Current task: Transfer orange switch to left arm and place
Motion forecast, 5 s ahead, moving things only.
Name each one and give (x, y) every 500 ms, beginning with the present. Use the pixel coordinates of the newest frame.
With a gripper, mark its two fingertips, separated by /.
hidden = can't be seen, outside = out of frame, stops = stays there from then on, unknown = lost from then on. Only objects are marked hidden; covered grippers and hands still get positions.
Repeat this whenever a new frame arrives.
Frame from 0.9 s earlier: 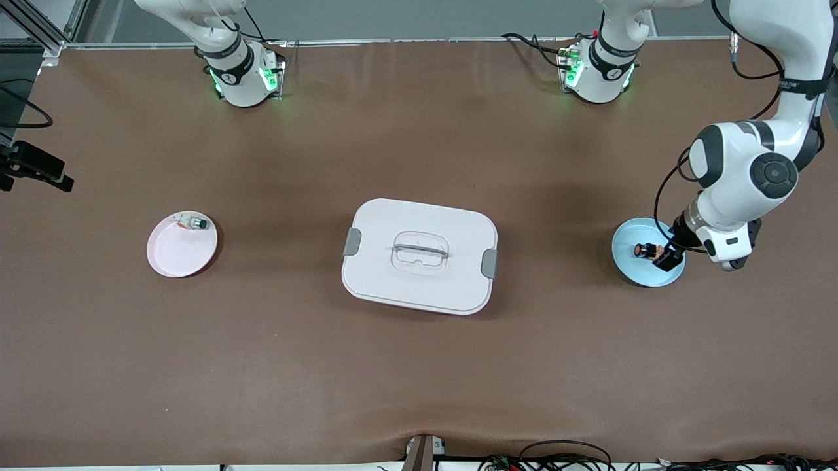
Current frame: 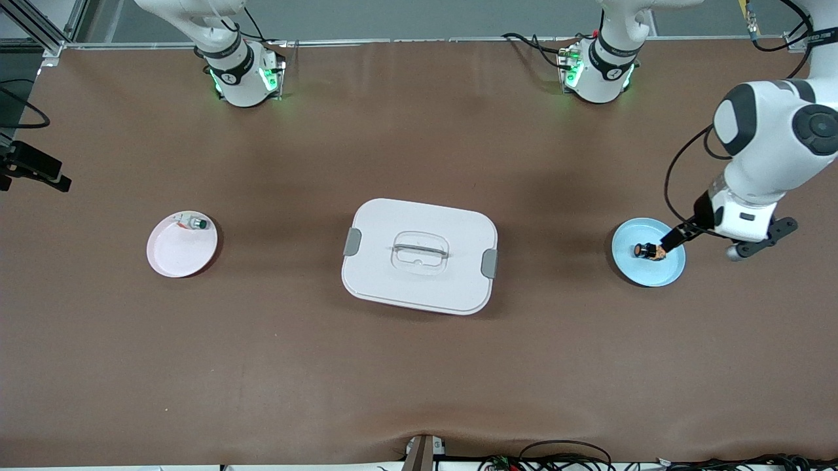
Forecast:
robot's left gripper: (664, 249)/(696, 231) (628, 261)/(662, 248) (627, 266)/(665, 260) (643, 250)/(685, 248) (663, 226)/(709, 224) (683, 190)/(733, 188) (693, 157)/(746, 156) (707, 162)/(763, 162) (703, 165)/(758, 163) (703, 154)/(758, 153) (702, 154)/(757, 153)

